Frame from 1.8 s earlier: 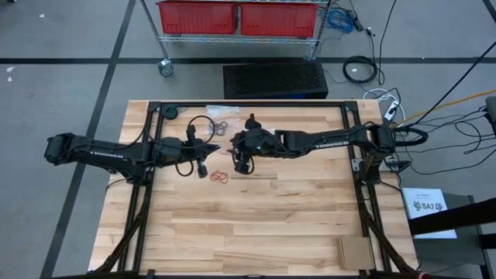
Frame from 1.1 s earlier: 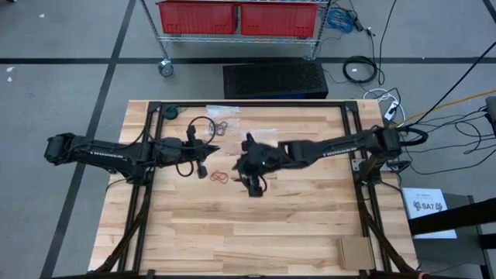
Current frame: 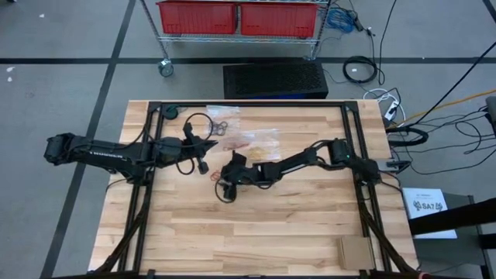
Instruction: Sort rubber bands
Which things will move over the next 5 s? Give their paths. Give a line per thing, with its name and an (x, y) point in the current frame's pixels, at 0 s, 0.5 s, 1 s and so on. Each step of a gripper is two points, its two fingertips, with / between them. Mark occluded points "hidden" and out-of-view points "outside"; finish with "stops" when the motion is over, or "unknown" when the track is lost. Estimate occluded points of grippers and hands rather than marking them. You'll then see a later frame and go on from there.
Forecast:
red rubber band: (219, 177) (219, 177) hidden (231, 151) (229, 143) (233, 136) (237, 130) (239, 133) (236, 138) (235, 146) hidden
robot's right gripper: (218, 182)/(222, 169) (224, 177)/(226, 173) (236, 186)/(236, 186) (234, 159)/(234, 159) (233, 135)/(233, 135) (239, 129)/(239, 129) (243, 122)/(243, 122) (245, 124)/(245, 124) (244, 130)/(244, 130) (240, 139)/(240, 139) (238, 145)/(238, 145)

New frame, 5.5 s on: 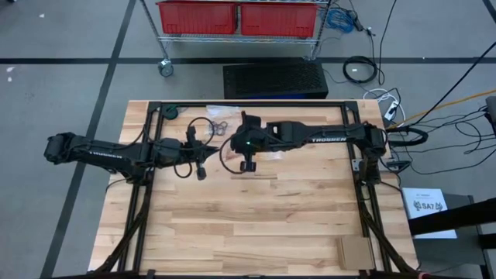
robot's right gripper: (236, 145)/(236, 145) (235, 144)/(235, 144) (233, 145)/(233, 145) (230, 153)/(230, 151) (227, 157)/(228, 149) (231, 157)/(232, 146) (258, 149)/(259, 138) (272, 166)/(272, 165) (267, 164)/(267, 164) (264, 162)/(265, 156) (258, 162)/(259, 158)

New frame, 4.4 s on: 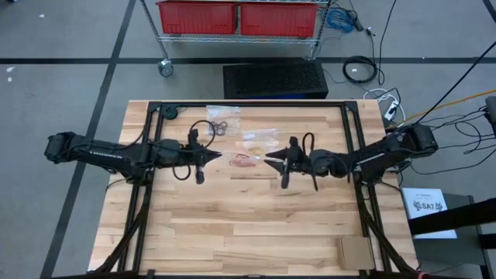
red rubber band: (243, 159) (242, 160) (241, 161) (240, 166) (239, 173) (239, 163) (248, 199) (249, 197) (250, 195) (258, 190) (266, 191)
clear bag with red rubber bands: (239, 158) (238, 158) (237, 159) (237, 162) (236, 167) (236, 161) (245, 206) (243, 207) (240, 207) (248, 196) (256, 192)
robot's left gripper: (222, 154)/(222, 154) (223, 154)/(223, 154) (225, 154)/(225, 154) (224, 156)/(224, 156) (222, 159)/(222, 159) (222, 161)/(222, 161) (229, 201)/(228, 204) (232, 196)/(229, 205) (217, 204)/(216, 207) (211, 211)/(211, 211) (211, 208)/(211, 208)
robot's right gripper: (265, 159)/(266, 155) (259, 162)/(261, 156) (252, 158)/(252, 158) (253, 161)/(253, 161) (265, 166)/(265, 166) (268, 172)/(268, 172) (268, 173)/(268, 173) (265, 188)/(265, 188) (242, 186)/(242, 186) (239, 177)/(239, 177) (261, 169)/(261, 169)

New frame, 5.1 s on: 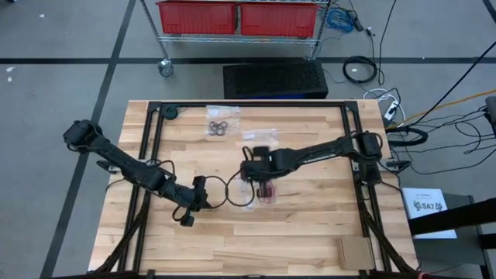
red rubber band: (267, 192) (268, 188) (273, 198) (276, 205) (276, 205) (276, 205) (253, 198) (225, 189) (207, 174) (215, 178) (220, 180)
clear bag with red rubber bands: (257, 191) (259, 185) (264, 194) (267, 200) (267, 200) (267, 200) (252, 193) (234, 184) (213, 180) (221, 186) (228, 193)
robot's left gripper: (211, 208)/(211, 208) (210, 208)/(210, 208) (211, 208)/(211, 208) (209, 208)/(208, 208) (209, 207)/(209, 207) (207, 208)/(207, 209) (205, 211)/(205, 211) (207, 208)/(207, 208) (206, 203)/(206, 203) (211, 209)/(212, 209) (225, 196)/(225, 196)
robot's right gripper: (256, 173)/(256, 173) (258, 176)/(258, 176) (272, 186)/(272, 186) (258, 185)/(258, 184) (282, 168)/(282, 168) (288, 182)/(288, 182) (290, 216)/(290, 216) (247, 207)/(247, 207) (238, 190)/(238, 190) (251, 193)/(251, 193) (249, 203)/(249, 203)

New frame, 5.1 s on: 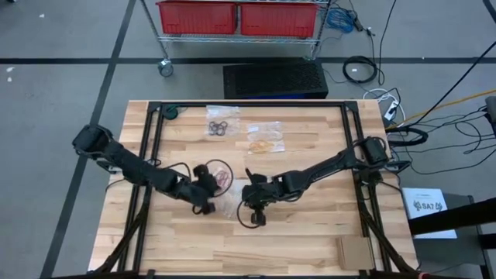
red rubber band: (221, 180) (218, 181) (216, 181) (217, 181) (217, 181) (218, 181) (217, 183) (218, 192) (229, 198) stops
robot's left gripper: (221, 189)/(221, 189) (211, 185)/(211, 185) (211, 195)/(211, 195) (216, 196)/(216, 197) (210, 178)/(210, 178) (217, 163)/(217, 163) (218, 165)/(218, 165) (217, 177)/(217, 177) (219, 188)/(219, 188) (225, 175)/(226, 179) (224, 173)/(226, 179)
robot's right gripper: (245, 205)/(245, 205) (246, 195)/(246, 195) (246, 182)/(246, 182) (255, 171)/(255, 171) (243, 194)/(243, 194) (235, 205)/(235, 205) (239, 206)/(239, 206) (247, 195)/(247, 195) (262, 185)/(262, 185) (249, 183)/(249, 182) (243, 179)/(247, 172)

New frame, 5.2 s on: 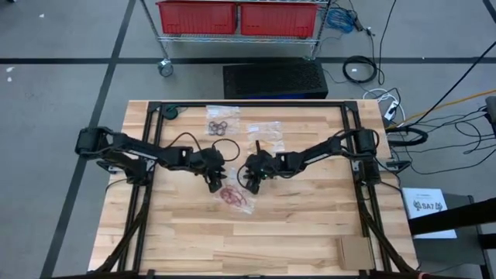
red rubber band: (233, 197) (237, 189) (241, 183) (242, 184) (241, 183) (240, 184) (239, 184) (236, 184) (230, 184) (235, 185) (239, 186)
clear bag with red rubber bands: (236, 191) (239, 185) (242, 180) (243, 180) (243, 179) (242, 180) (241, 180) (239, 181) (235, 184) (238, 183) (241, 182)
robot's right gripper: (244, 176)/(246, 171) (245, 176)/(245, 176) (247, 173)/(247, 173) (248, 175)/(248, 175) (248, 176)/(248, 174) (239, 176)/(241, 168) (234, 176)/(235, 170) (234, 172)/(235, 172) (240, 174)/(240, 174) (238, 175)/(239, 170) (235, 176)/(237, 169)

